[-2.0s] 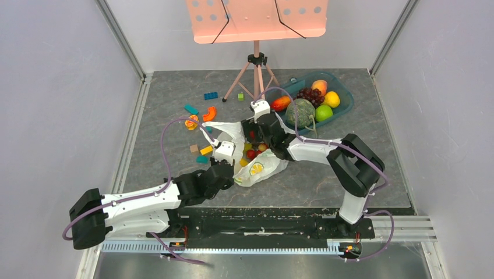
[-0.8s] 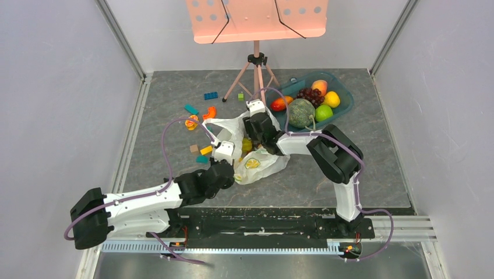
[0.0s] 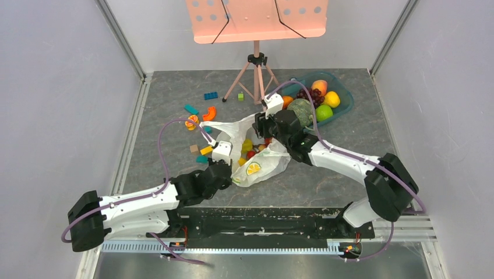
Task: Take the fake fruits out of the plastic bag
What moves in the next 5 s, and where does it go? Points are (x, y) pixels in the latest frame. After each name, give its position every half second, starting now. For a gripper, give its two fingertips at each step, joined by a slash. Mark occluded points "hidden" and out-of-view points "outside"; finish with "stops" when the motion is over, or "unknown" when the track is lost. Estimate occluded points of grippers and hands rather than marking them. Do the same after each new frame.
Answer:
small red-yellow apple: hidden (262, 118) (300, 109) (319, 103) (324, 99) (328, 102) (332, 106) (334, 109) (335, 108) hidden (335, 108)
robot's left gripper: (230, 166)/(230, 166) (230, 167)/(230, 167) (228, 167)/(228, 167) (228, 167)/(228, 167) (228, 166)/(228, 166) (228, 166)/(228, 166) (228, 167)/(228, 167) (228, 167)/(228, 167) (228, 166)/(228, 166) (228, 157)/(229, 157) (242, 147)/(244, 148)
robot's right gripper: (254, 124)/(264, 119) (258, 110)/(269, 106) (298, 97)/(310, 96) (316, 96)/(327, 98) (325, 90)/(335, 92) (332, 94)/(342, 96) (332, 98)/(344, 100) (329, 96)/(348, 99) (310, 99)/(329, 99) (269, 115)/(282, 107) (256, 133)/(260, 131)

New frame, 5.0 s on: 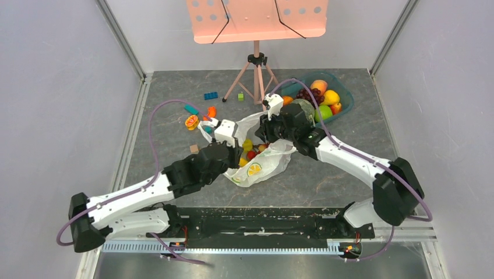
white plastic bag: (254, 149) (253, 151) (251, 155) (253, 161) stops
yellow banana bunch: (245, 163) (245, 164) hidden (249, 177) stops
yellow-green starfruit: (246, 146) hidden hidden (249, 155) stops
red lychee cluster: (260, 147) (260, 151) (261, 155) (264, 161) (266, 161) (265, 159) (264, 162) stops
robot's left gripper: (240, 147)/(242, 148) (255, 143)/(255, 143) (253, 159)/(253, 159) (247, 176)/(247, 176) (246, 175)/(246, 175) (254, 172)/(254, 172) (241, 196)/(241, 196) (237, 194)/(237, 194) stops
robot's right gripper: (256, 133)/(260, 130) (263, 145)/(265, 144) (262, 158)/(264, 157) (272, 176)/(274, 175) (266, 174)/(277, 168) (255, 172)/(260, 166) (265, 191)/(267, 189) (263, 189)/(268, 185) (252, 179)/(268, 173) (253, 181)/(264, 180) (248, 184)/(260, 183)

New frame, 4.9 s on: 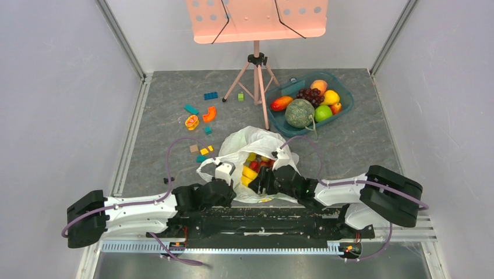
yellow banana bunch: (250, 176) (250, 174) (251, 171) (258, 167) (264, 166) (269, 164) (264, 159) (259, 144) (271, 121) (288, 102) (290, 94)
robot's right gripper: (249, 185)/(260, 183) (246, 181)/(255, 181) (250, 179)/(255, 178) (262, 178)/(268, 176) (275, 178)/(281, 175) (284, 178)/(290, 175) (278, 172)/(284, 169) (269, 158)/(275, 155) (277, 136)/(284, 135) (298, 115)/(305, 114) (301, 105)/(308, 103)

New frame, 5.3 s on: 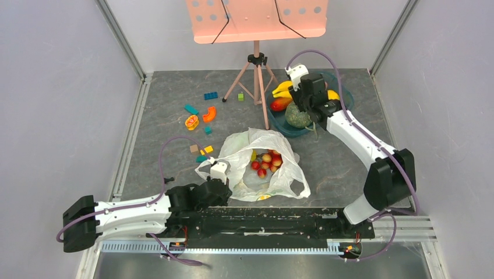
robot's right gripper: (299, 100)/(306, 97) (297, 98)/(302, 93) (296, 100)/(300, 94) (295, 102)/(304, 91) (298, 102)/(312, 90) (286, 123)/(304, 113) (260, 172)/(264, 163) (257, 176)/(259, 171) (243, 167)/(250, 155) (239, 165)/(247, 147) (240, 162)/(247, 144)

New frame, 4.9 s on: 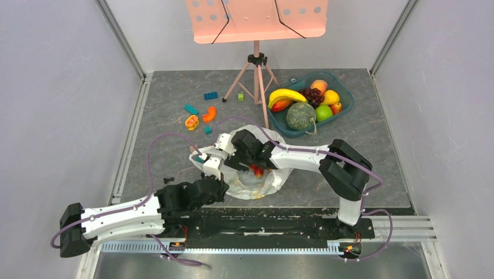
yellow-green starfruit: hidden hidden (242, 158) (245, 157) (252, 160) (255, 152) (279, 122) (310, 103) hidden (328, 97) (328, 97)
robot's right gripper: (240, 163)/(247, 145) (241, 161)/(247, 146) (243, 159)/(247, 149) (251, 160)/(255, 150) (262, 167)/(266, 157) (261, 161)/(265, 151) (282, 129)/(291, 121) (312, 110)/(323, 107) (321, 97)/(331, 95) (325, 100)/(335, 99) (322, 100)/(340, 98)

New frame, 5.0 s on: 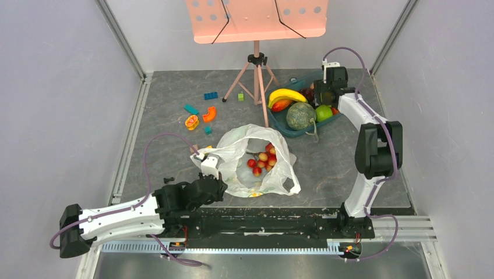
robot's left gripper: (226, 185)/(226, 185) (228, 179)/(228, 179) (230, 164)/(232, 165) (230, 157)/(230, 157) (228, 165)/(229, 165) (230, 171)/(230, 171) stops
robot's right gripper: (322, 101)/(339, 98) (317, 103)/(337, 100) (279, 129)/(294, 121) (254, 171)/(259, 159) (241, 161)/(244, 157) (249, 154)/(251, 150) (252, 153)/(256, 148) (253, 160)/(258, 151) (255, 157)/(256, 154) (253, 154)/(254, 154) (250, 155)/(250, 154)

